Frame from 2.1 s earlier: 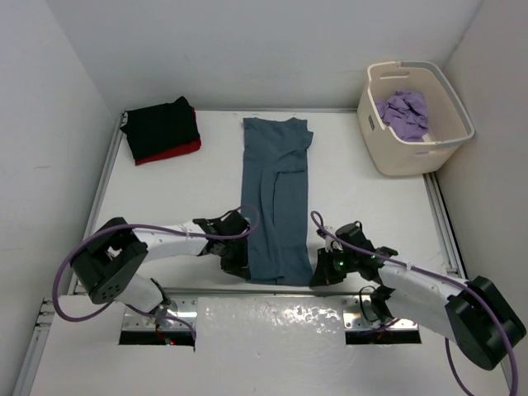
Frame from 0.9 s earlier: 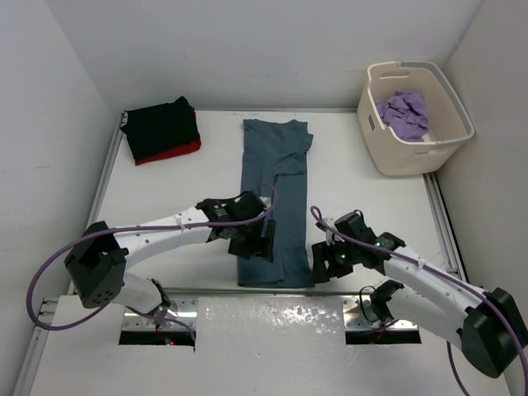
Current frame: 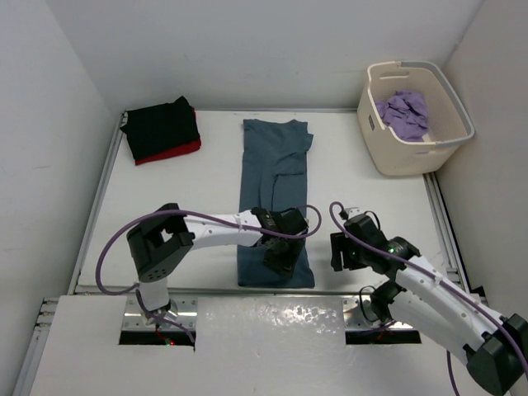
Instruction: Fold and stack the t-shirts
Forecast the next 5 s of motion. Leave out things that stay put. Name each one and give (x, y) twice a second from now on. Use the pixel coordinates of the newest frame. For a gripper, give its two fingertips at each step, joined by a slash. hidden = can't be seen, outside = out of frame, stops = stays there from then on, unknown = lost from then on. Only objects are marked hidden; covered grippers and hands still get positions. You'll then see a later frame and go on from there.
blue-grey t-shirt: (275, 203) (275, 203) (276, 205) (277, 208) (278, 210) (278, 210) (278, 210) (278, 209) (278, 207) (277, 197) (276, 181)
robot's left gripper: (282, 274)/(290, 277) (280, 279)/(283, 281) (283, 281)/(283, 281) (278, 289)/(287, 294) (253, 277)/(280, 287) (243, 297)/(261, 299) (260, 297)/(260, 297) (247, 291)/(252, 292) (245, 293)/(245, 293) (255, 258)/(255, 258) (253, 195)/(253, 195)
robot's right gripper: (331, 261)/(349, 260) (333, 262)/(351, 261) (333, 264)/(351, 263) (330, 265)/(350, 263) (315, 267)/(332, 265) (308, 286)/(322, 284) (313, 290)/(313, 290) (313, 288)/(313, 288) (313, 288)/(313, 288) (306, 251)/(306, 251) (310, 198)/(310, 198)

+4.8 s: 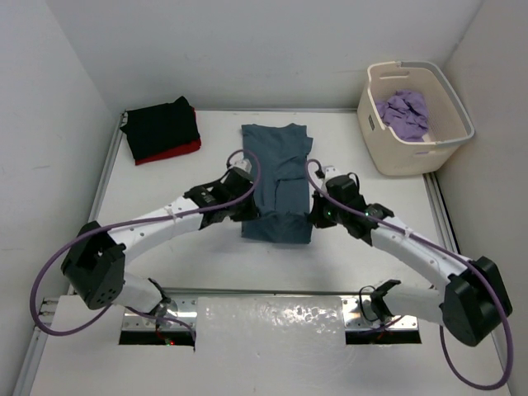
blue-grey t-shirt: (276, 183) (276, 176) (276, 173) (276, 172) (276, 172) (276, 172) (276, 172) (278, 169) (279, 166) (281, 163) (280, 155)
robot's left gripper: (257, 214)/(257, 214) (249, 181)/(249, 181) (252, 177)/(252, 177) (249, 175)/(258, 174) (236, 172)/(260, 167) (232, 218)/(250, 213) (248, 216)/(248, 216) (245, 217)/(245, 217) (247, 224)/(247, 224) (256, 179)/(256, 179) (252, 138)/(252, 138)
robot's right gripper: (309, 217)/(309, 217) (308, 181)/(308, 181) (305, 171)/(305, 171) (299, 167)/(309, 168) (296, 175)/(320, 175) (302, 218)/(319, 219) (302, 214)/(308, 215) (310, 217)/(310, 217) (313, 222)/(313, 222) (317, 186)/(317, 186) (316, 142)/(316, 142)

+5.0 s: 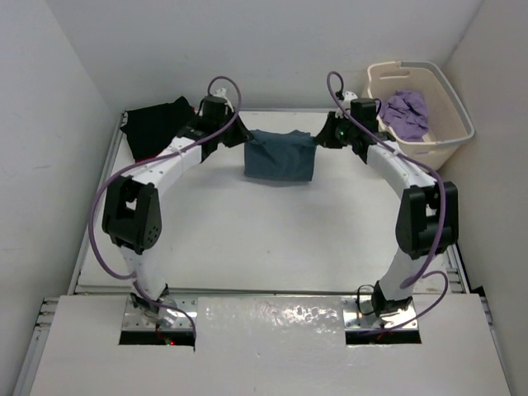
blue-grey t-shirt: (280, 155) (279, 146) (278, 147) (277, 147) (277, 147) (277, 147) (277, 147) (277, 147) (277, 147) (276, 146) (245, 137)
robot's left gripper: (251, 135)/(251, 135) (255, 117)/(255, 117) (250, 117)/(254, 116) (242, 112)/(259, 103) (264, 115)/(280, 106) (252, 122)/(266, 111) (236, 101)/(257, 93) (233, 145)/(255, 140) (250, 148)/(260, 146) (253, 146)/(254, 146) (228, 112)/(229, 113)
robot's right gripper: (315, 138)/(315, 138) (312, 118)/(312, 118) (307, 114)/(311, 115) (298, 111)/(318, 115) (282, 110)/(297, 115) (286, 114)/(301, 122) (307, 109)/(330, 112) (323, 163)/(348, 165) (327, 163)/(353, 165) (329, 166)/(355, 168) (331, 166)/(358, 168)

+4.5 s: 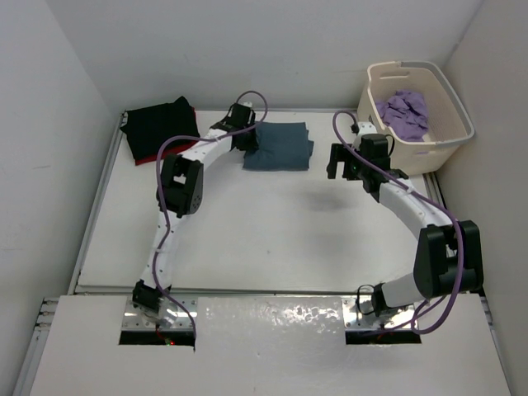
blue-grey t-shirt: (278, 147) (247, 137) (216, 128) (200, 114) (186, 110) (168, 118) (164, 122) (161, 126) stops
robot's left gripper: (255, 146)/(255, 146) (230, 115)/(231, 116) (201, 100)/(203, 100) (182, 88)/(183, 89) (168, 79)/(169, 79) (140, 109)/(141, 110) (126, 123)/(152, 123) (127, 101)/(154, 94) (161, 97)/(189, 90) (166, 107)/(193, 100) (167, 108)/(194, 102)
robot's right gripper: (328, 166)/(355, 168) (331, 166)/(358, 167) (332, 167)/(359, 169) (330, 171)/(356, 172) (329, 171)/(355, 172) (329, 172)/(355, 173) (328, 171)/(354, 172) (336, 118)/(365, 118) (379, 77)/(405, 86) (388, 123)/(408, 134) (400, 120)/(400, 120)

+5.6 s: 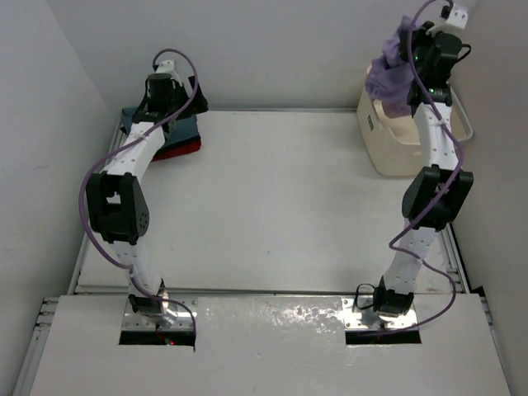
purple t-shirt: (396, 70) (286, 66) (237, 205) (235, 210) (235, 210) (237, 207) (254, 163) (266, 118) (255, 97) (236, 134) (258, 174)
robot's left gripper: (179, 106)/(205, 101) (173, 127)/(198, 117) (164, 178)/(186, 162) (169, 222)/(193, 207) (180, 237)/(201, 223) (196, 216)/(196, 216) (172, 99)/(172, 99) (169, 35)/(169, 35) (127, 5)/(127, 5) outside (211, 143)/(232, 134)
robot's right gripper: (405, 29)/(405, 29) (318, 40)/(320, 36) (329, 147)/(354, 149) (304, 221)/(327, 212) (291, 251)/(308, 236) (297, 228)/(297, 228) (369, 134)/(369, 134) (400, 70)/(400, 70) (417, 82)/(417, 82) (409, 128)/(409, 128) (372, 203)/(402, 208)

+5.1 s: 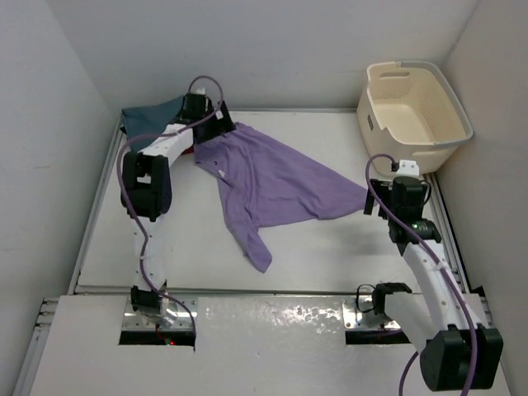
purple t-shirt: (265, 180) (265, 180) (265, 180) (265, 180) (265, 179) (265, 178) (265, 178) (266, 178) (266, 178) (271, 170) (309, 169)
robot's left gripper: (214, 135)/(235, 127) (252, 179)/(279, 181) (242, 271)/(267, 271) (266, 267)/(272, 267) (257, 259)/(257, 259) (253, 257)/(253, 257) (252, 258)/(252, 258) (251, 257)/(251, 257) (253, 250)/(253, 250) (243, 187)/(243, 187) (153, 108)/(153, 108)
robot's right gripper: (372, 199)/(402, 205) (367, 192)/(394, 203) (371, 190)/(398, 202) (370, 187)/(396, 199) (365, 198)/(384, 207) (363, 192)/(381, 201) (367, 195)/(376, 201) (372, 205)/(383, 212) (372, 205)/(373, 205) (379, 167)/(379, 167) (454, 109)/(454, 109)

